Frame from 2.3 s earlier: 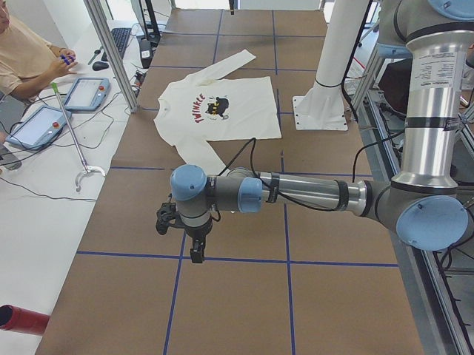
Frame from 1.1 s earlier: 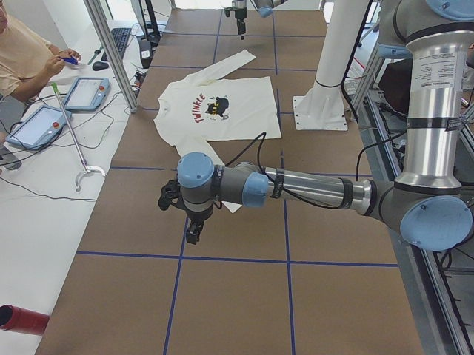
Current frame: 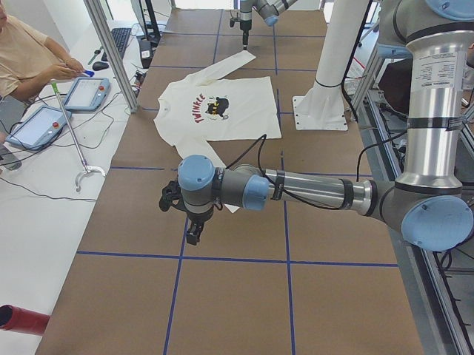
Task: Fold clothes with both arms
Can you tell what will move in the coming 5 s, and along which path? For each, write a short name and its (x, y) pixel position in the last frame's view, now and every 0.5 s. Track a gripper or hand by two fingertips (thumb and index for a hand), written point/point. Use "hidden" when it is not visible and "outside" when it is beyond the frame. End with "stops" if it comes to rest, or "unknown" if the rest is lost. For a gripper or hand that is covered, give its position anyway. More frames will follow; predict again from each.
human hand on the left: (70, 67)/(78, 72) (54, 53)/(61, 57) (39, 38)/(44, 42) outside outside outside outside outside outside outside outside
human hand on the right: (76, 68)/(84, 72) (61, 48)/(69, 50) (46, 28)/(54, 29) outside outside outside outside outside outside outside outside
robot's left gripper: (197, 239)/(207, 215) (196, 240)/(207, 215) (196, 241)/(207, 216) (197, 241)/(207, 216) (197, 240)/(207, 216) (196, 239)/(207, 215) (195, 238)/(206, 213) (194, 236)/(205, 212) (200, 222)/(209, 199) (221, 211)/(223, 190) (230, 212)/(231, 195)
robot's right gripper: (245, 51)/(246, 46) (246, 54)/(247, 50) (245, 55)/(246, 52) (244, 53)/(244, 53) (241, 52)/(241, 52) (221, 62)/(221, 62) (200, 90)/(200, 90) (204, 121)/(206, 120) (207, 125)/(212, 121) (212, 89)/(218, 87) (214, 64)/(221, 64)

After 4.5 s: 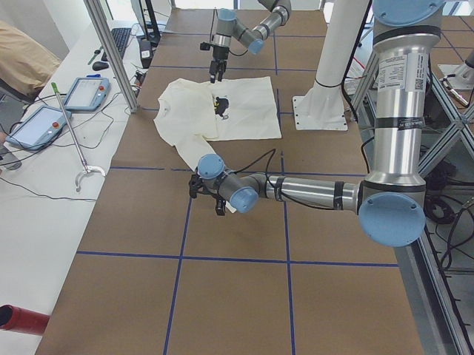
cream long-sleeve shirt: (213, 118) (213, 118) (213, 118) (213, 118) (213, 118) (213, 117) (213, 115) (214, 112) stops
human hand on the left: outside outside outside outside outside outside outside (58, 60)/(63, 64) (58, 64)/(64, 67) (42, 78)/(46, 82) (25, 93)/(29, 98)
robot's left gripper: (222, 211)/(224, 191) (230, 212)/(231, 195) (229, 215)/(230, 200) (231, 214)/(232, 200) (232, 212)/(233, 204) (235, 198)/(236, 197) (231, 144)/(231, 144) (205, 89)/(205, 89) (207, 73)/(207, 73) (211, 74)/(211, 69) (220, 88)/(218, 74)
robot's right gripper: (212, 87)/(218, 85) (214, 64)/(221, 64) (215, 63)/(222, 63) (215, 63)/(222, 63) (216, 62)/(223, 62) (217, 61)/(224, 61) (216, 47)/(223, 47) (218, 36)/(223, 36) (218, 31)/(223, 32) (218, 31)/(223, 32) (228, 55)/(234, 54)

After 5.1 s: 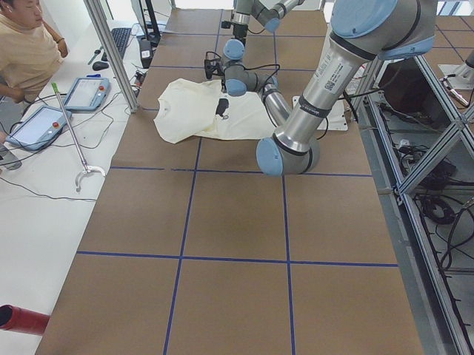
human hand on the left: (22, 95)/(26, 100) (28, 82)/(33, 88) (34, 69)/(41, 75) (40, 60)/(47, 65) (46, 50)/(53, 54) (48, 46)/(55, 51) (47, 46)/(54, 51) (46, 47)/(53, 52) (48, 49)/(55, 54) (50, 51)/(57, 55) (53, 53)/(59, 57)
human hand on the right: (61, 52)/(63, 58) (56, 52)/(58, 58) (51, 52)/(54, 59) (53, 54)/(57, 62) (55, 57)/(59, 65) (55, 55)/(59, 64) (53, 52)/(56, 61) stops
robot's left gripper: (222, 90)/(220, 76) (226, 100)/(225, 85) (226, 101)/(225, 86) (226, 102)/(225, 87) (227, 101)/(225, 87) (249, 109)/(244, 97) (282, 133)/(275, 123) (285, 139)/(279, 131) (285, 140)/(280, 133) stops
robot's right gripper: (231, 59)/(237, 58) (254, 77)/(260, 74) (263, 80)/(268, 76) (265, 80)/(268, 77) (269, 79)/(269, 79) (267, 77)/(267, 76) stops

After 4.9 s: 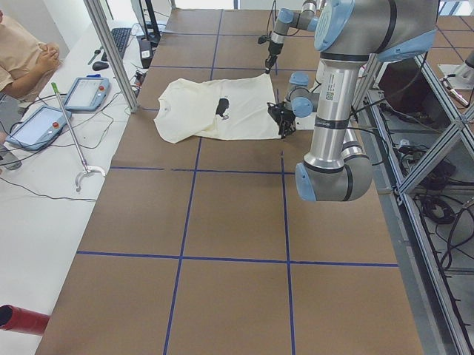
cream long-sleeve shirt: (216, 109) (216, 108) (224, 105) (225, 104) (220, 105) (213, 105) (207, 106) stops
human hand on the left: (52, 53)/(58, 57) (59, 59)/(65, 61) (60, 59)/(67, 60) (59, 60)/(65, 62) (57, 60)/(63, 62) (57, 60)/(63, 62) (57, 60)/(63, 62) (59, 59)/(65, 61) (60, 59)/(67, 60) stops
human hand on the right: (50, 49)/(54, 55) (58, 55)/(64, 60) (62, 55)/(68, 60) (61, 57)/(67, 62) (61, 57)/(66, 63) (61, 57)/(66, 63) (61, 58)/(66, 63) (63, 57)/(68, 62) stops
robot's left gripper: (282, 138)/(279, 134) (280, 132)/(280, 132) (286, 118)/(286, 118) (282, 108)/(282, 107) (238, 106)/(238, 106) (199, 120)/(199, 119) (185, 130)/(185, 130) (183, 131)/(183, 131) (183, 129)/(181, 122) (185, 123)/(183, 116) (186, 123)/(184, 117)
robot's right gripper: (267, 75)/(267, 75) (267, 74)/(267, 74) (278, 66)/(279, 66) (280, 57)/(280, 57) (248, 61)/(249, 60) (213, 63)/(213, 63) (199, 68)/(199, 68) (198, 72)/(198, 72) (199, 73)/(201, 71) (226, 72)/(230, 67) (235, 77)/(241, 73)

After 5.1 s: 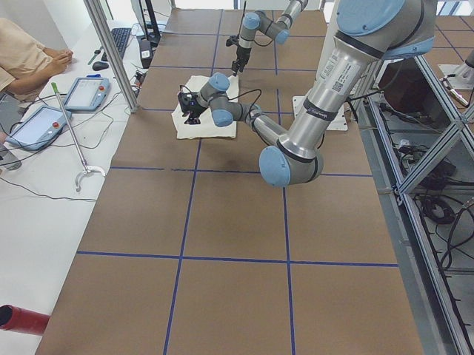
cream long-sleeve shirt: (207, 107) (207, 107) (207, 107) (210, 106) (215, 103) (234, 95) (241, 94) (245, 96) (249, 97) stops
human hand on the left: (62, 58)/(69, 60) (63, 58)/(69, 60) (63, 58)/(69, 60) (63, 59)/(70, 60) (63, 59)/(70, 61) (60, 57)/(66, 59) (55, 51)/(60, 52) (49, 44)/(55, 44) (44, 39)/(50, 38) (61, 60)/(68, 62) outside
robot's left gripper: (186, 123)/(184, 117) (186, 124)/(184, 117) (186, 124)/(184, 117) (185, 123)/(184, 117) (186, 123)/(184, 116) (186, 121)/(184, 114) (196, 107)/(194, 100) (230, 110)/(226, 102) (244, 121)/(239, 113) (244, 125)/(238, 117) (243, 128)/(238, 120)
robot's right gripper: (235, 77)/(240, 73) (229, 78)/(235, 74) (231, 79)/(236, 76) (235, 78)/(235, 78) (243, 71)/(243, 71) (268, 60)/(268, 60) (292, 66)/(293, 64) (270, 62)/(276, 57) (253, 55)/(261, 52) stops

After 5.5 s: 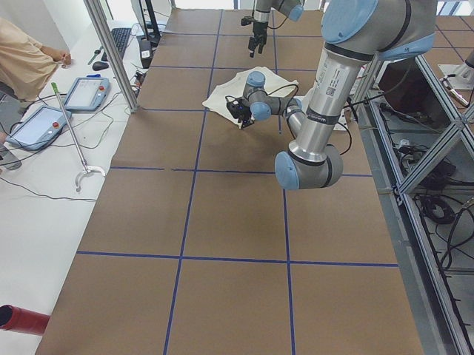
cream long-sleeve shirt: (249, 97) (244, 99) (235, 104) (224, 111) (212, 118) stops
robot's left gripper: (242, 128)/(239, 123) (235, 122)/(235, 122) (204, 120)/(204, 119) (170, 116)/(169, 115) (177, 117)/(174, 110) (185, 120)/(183, 112) stops
robot's right gripper: (251, 58)/(259, 55) (251, 58)/(259, 55) (251, 59)/(259, 55) (249, 62)/(257, 59) (250, 79)/(257, 75) (251, 99)/(259, 95) (252, 106)/(258, 102) (254, 104)/(255, 104) (253, 98)/(253, 98) stops

